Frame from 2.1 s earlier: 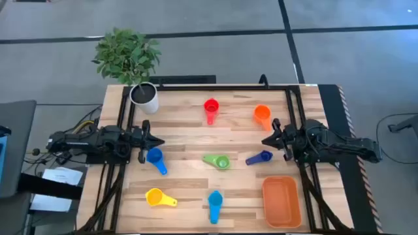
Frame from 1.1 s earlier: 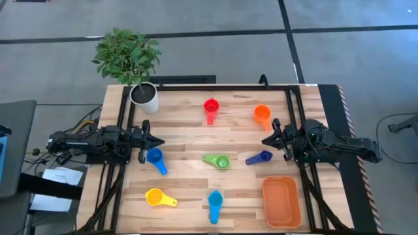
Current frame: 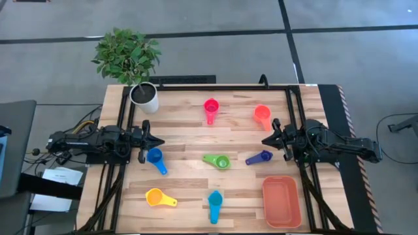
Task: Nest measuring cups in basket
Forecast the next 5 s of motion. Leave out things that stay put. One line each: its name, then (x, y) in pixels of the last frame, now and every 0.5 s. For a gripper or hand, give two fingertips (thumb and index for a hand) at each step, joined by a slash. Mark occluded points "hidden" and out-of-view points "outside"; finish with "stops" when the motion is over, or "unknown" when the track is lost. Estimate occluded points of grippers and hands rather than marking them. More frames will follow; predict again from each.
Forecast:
robot's left gripper: (165, 142)/(165, 142) (165, 141)/(165, 141) (164, 134)/(164, 134) (165, 128)/(165, 128) (177, 129)/(177, 129) (186, 130)/(186, 130) (193, 134)/(193, 134) (204, 132)/(204, 133) (216, 115)/(220, 119) (207, 104)/(213, 106) (209, 102)/(215, 103)
robot's right gripper: (263, 144)/(262, 142) (263, 144)/(262, 142) (263, 144)/(262, 142) (263, 143)/(263, 141) (262, 137)/(261, 136) (262, 127)/(262, 127) (265, 127)/(264, 127) (262, 125)/(262, 124) (266, 112)/(267, 110) (264, 108)/(267, 105) (264, 108)/(267, 106)

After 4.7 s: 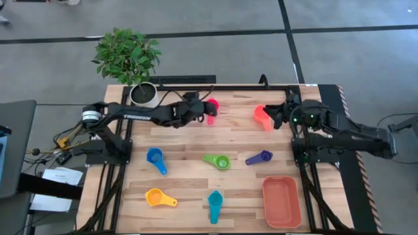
red measuring cup: (211, 110) (211, 110) (211, 111) (212, 111) (216, 111) (223, 110) (229, 110) (229, 110) (229, 111) (230, 111) (242, 109)
robot's left gripper: (206, 101)/(211, 102) (205, 102)/(211, 103) (201, 103)/(207, 104) (204, 108)/(210, 108) (207, 108)/(208, 108) (224, 104)/(224, 104) (227, 103)/(227, 103) (226, 104)/(226, 104) (225, 104)/(226, 104) (226, 104)/(226, 105) (242, 102)/(242, 102)
robot's right gripper: (263, 109)/(265, 107) (266, 107)/(269, 104) (261, 108)/(268, 106) (261, 108)/(267, 106) (261, 108)/(267, 106) (272, 113)/(278, 111) (284, 120)/(284, 120) (286, 127)/(287, 127) (277, 125)/(278, 125) (265, 128)/(265, 128) (275, 121)/(275, 121)

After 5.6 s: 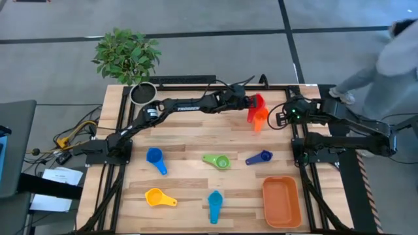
red measuring cup: (256, 106) (257, 110) (257, 113) (257, 114) stops
robot's left gripper: (251, 100)/(252, 100) (252, 102)/(253, 102) (253, 108)/(253, 108) (253, 109)/(254, 108) (252, 110)/(256, 109) (247, 109)/(250, 111) (224, 119)/(227, 122) (207, 132)/(209, 135) (183, 126)/(185, 127) (157, 148)/(160, 149) (144, 152)/(151, 155)
robot's right gripper: (286, 117)/(286, 117) (286, 117)/(286, 117) (285, 118)/(286, 118) (285, 118)/(286, 118) (285, 118)/(286, 118) (284, 117)/(285, 116) (276, 116)/(278, 115) (273, 115)/(275, 114) (266, 116)/(268, 115) (259, 124)/(261, 123) (254, 128)/(256, 127)

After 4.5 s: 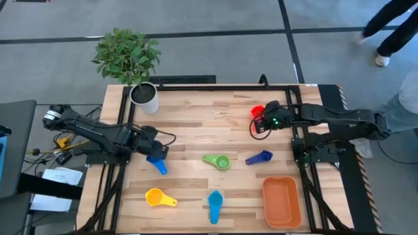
blue measuring cup: (156, 159) (156, 159) (157, 160) (170, 159) (186, 145) (211, 136) (241, 123) (256, 113) (257, 109) (259, 109) (257, 112)
robot's left gripper: (157, 148)/(160, 149) (144, 152)/(151, 155) (148, 154)/(152, 156) (166, 153)/(167, 153) (183, 138)/(183, 138) (205, 130)/(205, 130) (236, 116)/(236, 116) (254, 106)/(254, 106) (252, 98)/(252, 98) (257, 103)/(257, 103) (255, 104)/(255, 104)
robot's right gripper: (259, 124)/(261, 123) (254, 128)/(256, 127) (254, 131)/(256, 130) (257, 131)/(259, 131) (277, 133)/(280, 132) (286, 133)/(286, 133) (292, 127)/(292, 127) (295, 124)/(295, 124) (295, 123)/(296, 123) (294, 122)/(295, 122) (291, 123)/(292, 123)

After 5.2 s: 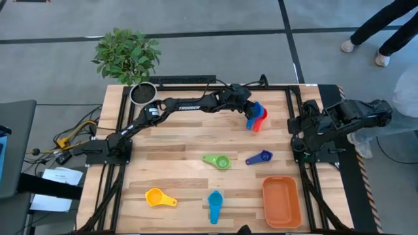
robot's left gripper: (254, 103)/(255, 104) (254, 103)/(255, 104) (252, 108)/(253, 109) (244, 112)/(244, 112) (252, 124)/(252, 124) (244, 115)/(244, 115) (245, 119)/(245, 119) (247, 121)/(247, 121) (245, 121)/(245, 121) (247, 124)/(247, 124) (246, 125)/(246, 125)
robot's right gripper: (290, 123)/(291, 123) (289, 124)/(290, 124) (289, 124)/(290, 124) (290, 124)/(290, 124) (289, 124)/(290, 124) (289, 122)/(290, 122) (273, 129)/(273, 129) (267, 127)/(267, 127) (262, 128)/(263, 128) (258, 128)/(258, 128) (256, 128)/(257, 128)

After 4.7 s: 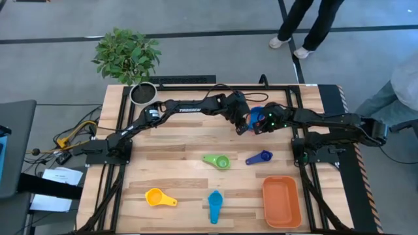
yellow measuring cup: (159, 198) (159, 198) (159, 198) (159, 198) (159, 198) (159, 198) (159, 198) (159, 198) (158, 197) (159, 195) (170, 188)
human hand: outside outside outside outside outside (356, 7)/(361, 7) (351, 9)/(355, 10) (340, 10)/(344, 11) (351, 11)/(356, 11) (357, 11)/(362, 11) outside
robot's left gripper: (248, 125)/(248, 125) (241, 122)/(241, 122) (234, 115)/(234, 115) (222, 118)/(222, 118) (220, 142)/(220, 142) (193, 170)/(193, 170) (164, 174)/(165, 174) (150, 182)/(152, 189) (151, 186)/(153, 190) (153, 187)/(153, 188) (167, 183)/(167, 183)
robot's right gripper: (256, 128)/(256, 128) (256, 127)/(256, 127) (253, 125)/(253, 125) (251, 137)/(251, 137) (246, 157)/(246, 157) (240, 169)/(241, 169) (236, 158)/(238, 157) (236, 152)/(237, 150) (236, 152)/(237, 150) (236, 152)/(238, 150) (239, 158)/(240, 157)

